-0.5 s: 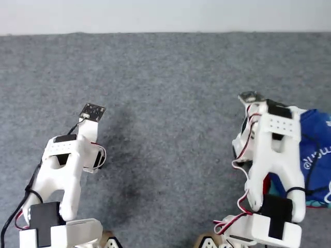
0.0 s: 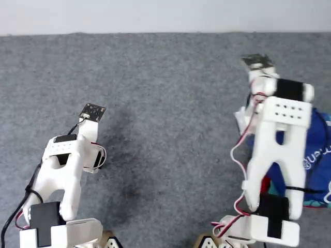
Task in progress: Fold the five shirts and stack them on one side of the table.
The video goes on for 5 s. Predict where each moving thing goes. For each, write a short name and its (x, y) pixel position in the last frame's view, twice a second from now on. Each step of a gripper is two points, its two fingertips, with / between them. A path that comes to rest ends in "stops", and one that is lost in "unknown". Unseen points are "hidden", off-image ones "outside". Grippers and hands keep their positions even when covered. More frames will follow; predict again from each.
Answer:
right gripper: (257, 145)/(262, 144) (233, 160)/(237, 158) (209, 175)/(212, 173) (189, 188)/(192, 185) stops

